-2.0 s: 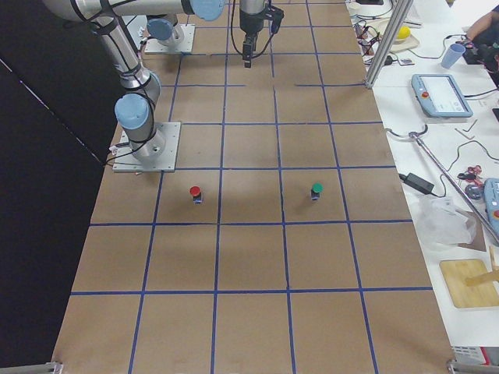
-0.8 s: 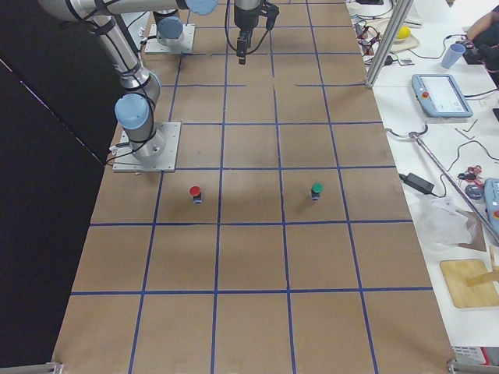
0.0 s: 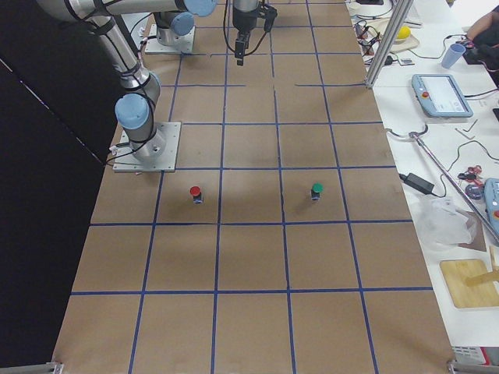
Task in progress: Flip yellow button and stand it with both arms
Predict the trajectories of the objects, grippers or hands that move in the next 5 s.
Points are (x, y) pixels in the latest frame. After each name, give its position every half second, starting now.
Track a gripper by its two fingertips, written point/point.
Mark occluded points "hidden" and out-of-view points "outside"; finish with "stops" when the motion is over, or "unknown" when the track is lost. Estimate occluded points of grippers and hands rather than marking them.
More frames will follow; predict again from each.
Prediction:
robot's left gripper: outside outside outside/(248, 4) (245, 1)/(247, 8) (245, 3)/(247, 9) (244, 6)/(245, 10) outside/(245, 1) outside outside outside outside
robot's right gripper: (245, 50)/(240, 65) (244, 51)/(239, 66) (243, 50)/(238, 65) (243, 50)/(238, 66) (243, 50)/(238, 66) (243, 51)/(238, 66) (241, 52)/(236, 67) (241, 53)/(236, 68) (249, 40)/(238, 56) (263, 21)/(245, 35) outside/(250, 13)

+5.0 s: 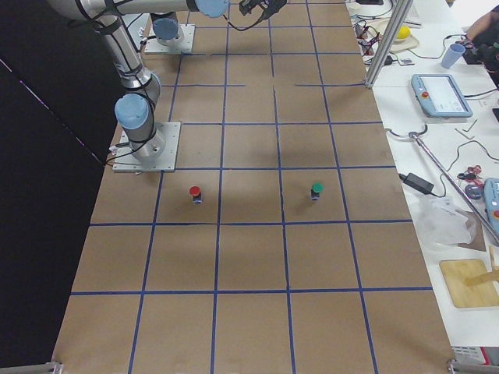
yellow push button: hidden hidden hidden hidden hidden hidden hidden hidden hidden (274, 30) (272, 50)
robot's right gripper: outside/(250, 12) outside outside outside outside outside outside outside outside (299, 3)/(289, 10) (291, 42)/(283, 50)

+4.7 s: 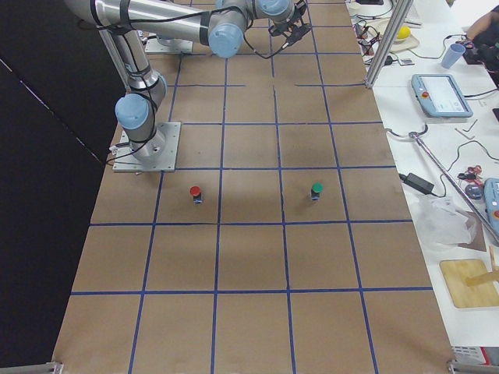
yellow push button: (274, 30) (270, 68) (266, 104) (268, 132) (270, 159) (270, 180) (268, 187) (264, 189) (261, 190) (257, 190) (254, 189)
robot's left gripper: outside (264, 3)/outside outside/(266, 1) outside outside stops
robot's right gripper: (296, 21)/(287, 28) (284, 61)/(278, 70) (274, 98)/(275, 107) (271, 135)/(276, 144) (272, 160)/(279, 168) (270, 166)/(278, 172) (265, 176)/(274, 181) (258, 179)/(267, 183) (255, 181)/(264, 184) (252, 179)/(261, 182) (250, 180)/(259, 183)

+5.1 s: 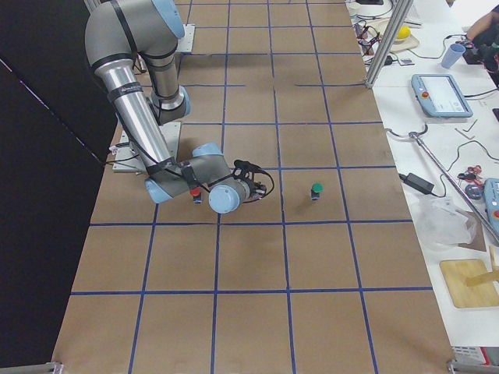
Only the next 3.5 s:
robot's right gripper: (249, 180)/(259, 184) (247, 180)/(261, 185) (245, 177)/(264, 187) (246, 167)/(264, 184) (250, 137)/(261, 158) (259, 107)/(257, 128) (263, 60)/(257, 77) (254, 48)/(250, 63)

